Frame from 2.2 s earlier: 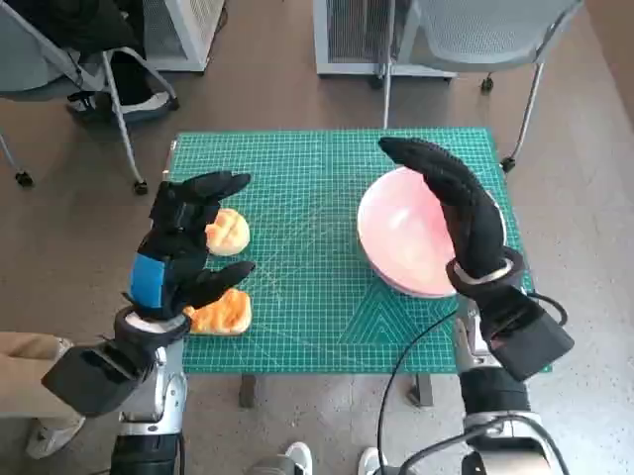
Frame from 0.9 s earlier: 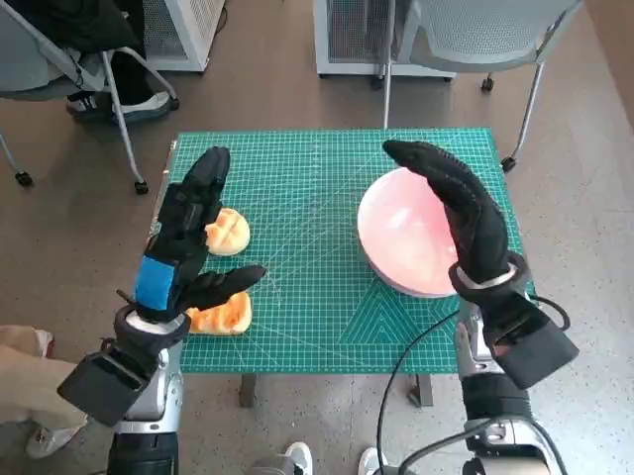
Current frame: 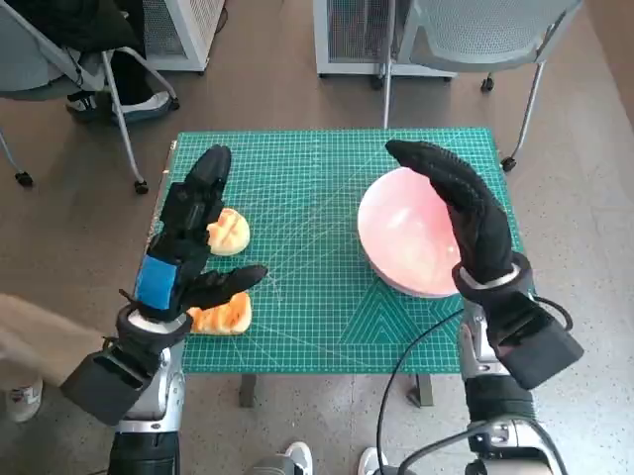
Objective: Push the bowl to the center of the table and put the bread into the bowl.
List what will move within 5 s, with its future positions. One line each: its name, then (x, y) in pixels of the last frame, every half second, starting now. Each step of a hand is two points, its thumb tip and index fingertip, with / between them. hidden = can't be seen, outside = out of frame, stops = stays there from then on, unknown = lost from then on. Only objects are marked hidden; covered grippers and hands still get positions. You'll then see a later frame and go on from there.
hand on the left: (265, 270)/(225, 149) (265, 266)/(227, 149) (263, 260)/(229, 147) (264, 259)/(230, 146) (261, 258)/(229, 145) (259, 259)/(226, 145) (256, 259)/(223, 145) (252, 260)/(218, 145) (249, 261)/(215, 146) stops
hand on the right: (458, 188)/(389, 145) (506, 169)/(426, 125) (586, 138)/(486, 90) (600, 121)/(510, 86) (593, 115)/(518, 92) (580, 118)/(516, 105) (576, 122)/(517, 115) (578, 128)/(523, 125) (578, 134)/(526, 132) (576, 143)/(527, 142) (570, 152)/(522, 152)

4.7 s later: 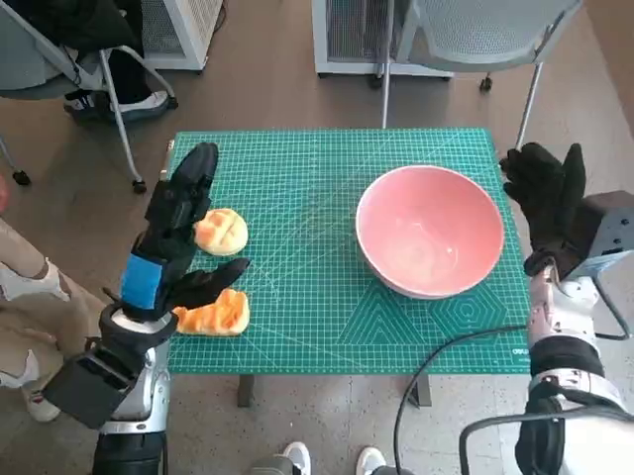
pink bowl: (431, 232) (431, 232) (422, 234) (413, 237) (403, 240) (392, 244) (380, 247) (365, 248) (354, 249) stops
hand on the left: (247, 262)/(213, 146) (245, 265)/(211, 148) (243, 265)/(209, 148) (240, 265)/(207, 148) (238, 265)/(204, 148) (236, 265)/(201, 148) (233, 265)/(196, 148) (229, 267)/(188, 149) (223, 269)/(180, 153) stops
hand on the right: (576, 147)/(527, 146) (567, 155)/(519, 155) (549, 157)/(503, 158) (532, 160)/(488, 160) (516, 161)/(473, 162) (502, 158)/(459, 159) (487, 149)/(444, 152) (467, 141)/(424, 144) (447, 136)/(406, 141) (446, 133)/(403, 138) (464, 121)/(418, 123)

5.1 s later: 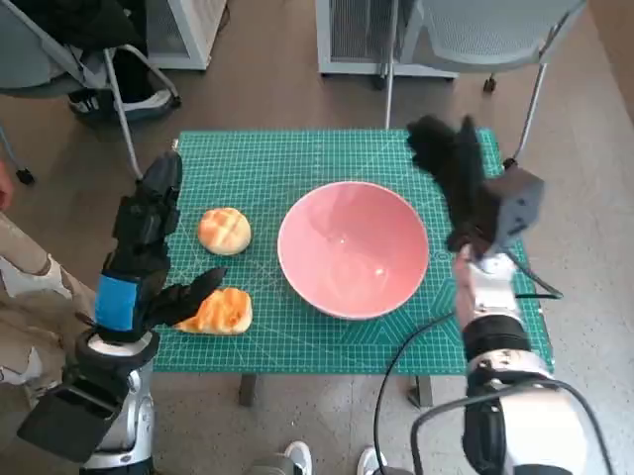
hand on the left: (224, 270)/(176, 155) (228, 266)/(182, 150) (236, 257)/(196, 142) (241, 255)/(205, 142) (248, 275)/(221, 157) (221, 319)/(212, 200) (195, 362)/(204, 243) (194, 358)/(210, 251) (194, 354)/(215, 259) (197, 349)/(223, 261) (207, 344)/(232, 255)
hand on the right: (468, 119)/(421, 120) (508, 94)/(436, 77) (531, 144)/(420, 106) (537, 159)/(420, 118) (532, 164)/(415, 123) (531, 161)/(415, 122) (531, 158)/(414, 121) stops

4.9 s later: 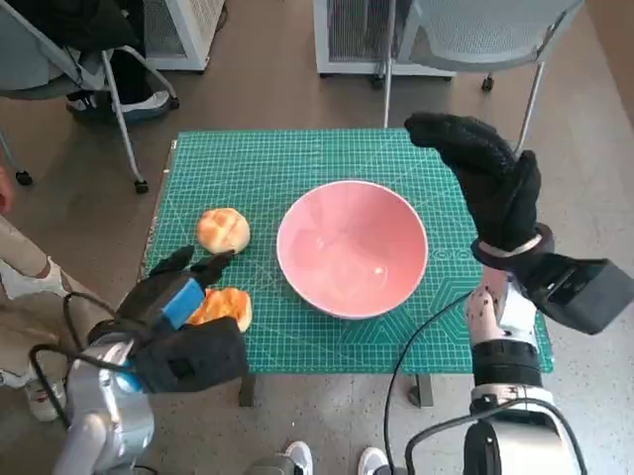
oblong golden bread: (210, 312) (210, 312) (210, 312) (210, 312) (210, 306) (210, 291) (210, 277) (218, 241) (252, 206) (315, 190) (350, 194)
hand on the left: (206, 344)/(232, 254) (210, 343)/(235, 258) (215, 340)/(239, 270) (217, 337)/(238, 288) (218, 331)/(238, 289) (218, 319)/(240, 270) (218, 307)/(242, 251) (225, 274)/(255, 214) (257, 240)/(295, 181) (316, 221)/(356, 170) (351, 220)/(386, 177)
hand on the right: (528, 154)/(409, 121) (529, 154)/(409, 121) (528, 156)/(408, 122) (529, 156)/(408, 123) (530, 156)/(408, 124) (531, 156)/(409, 124) (533, 156)/(410, 124) (536, 155)/(412, 123) (538, 156)/(415, 122) (544, 160)/(420, 123) (559, 163)/(432, 123)

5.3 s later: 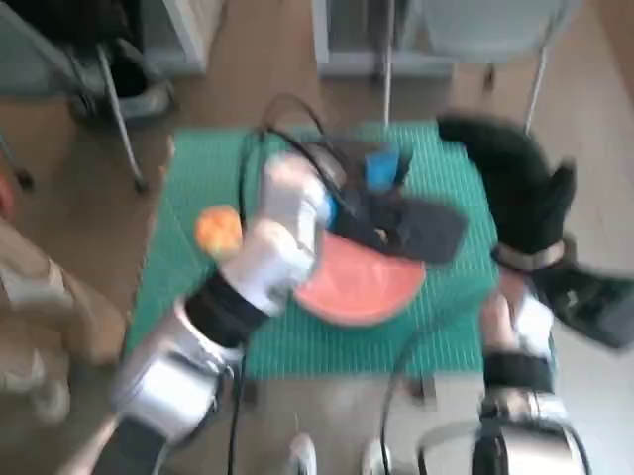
oblong golden bread: (356, 203) (352, 206) (345, 236) (339, 267) (345, 269) (353, 263) (359, 259) stops
hand on the left: (359, 225)/(396, 184) (355, 225)/(377, 182) (344, 218)/(388, 163) (334, 211)/(399, 144) (298, 202)/(363, 120) (255, 192)/(314, 94) (225, 193)/(271, 86) (212, 212)/(236, 105) (207, 224)/(217, 122) (214, 228)/(221, 137) (217, 234)/(224, 152)
hand on the right: (569, 164)/(441, 123) (571, 171)/(446, 125) (564, 171)/(440, 126) (557, 170)/(435, 127) (558, 170)/(435, 128) (560, 170)/(437, 129) (559, 169)/(435, 129) (551, 166)/(430, 128) (544, 163)/(423, 128) stops

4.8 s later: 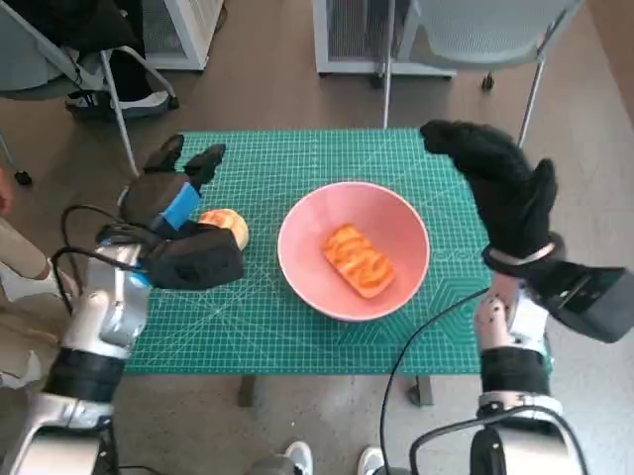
round bread bun: (222, 232) (222, 232) (222, 232) (222, 232) (222, 232) (222, 231) (223, 230) (224, 229) (219, 207) (224, 175) (259, 161)
hand on the left: (218, 231)/(223, 147) (216, 238)/(225, 158) (215, 246)/(227, 169) (216, 250)/(230, 179) (218, 252)/(234, 190) (221, 253)/(237, 199) (224, 252)/(241, 206) (227, 250)/(245, 213) (223, 229)/(240, 191) (232, 203)/(249, 154) (267, 197)/(296, 144)

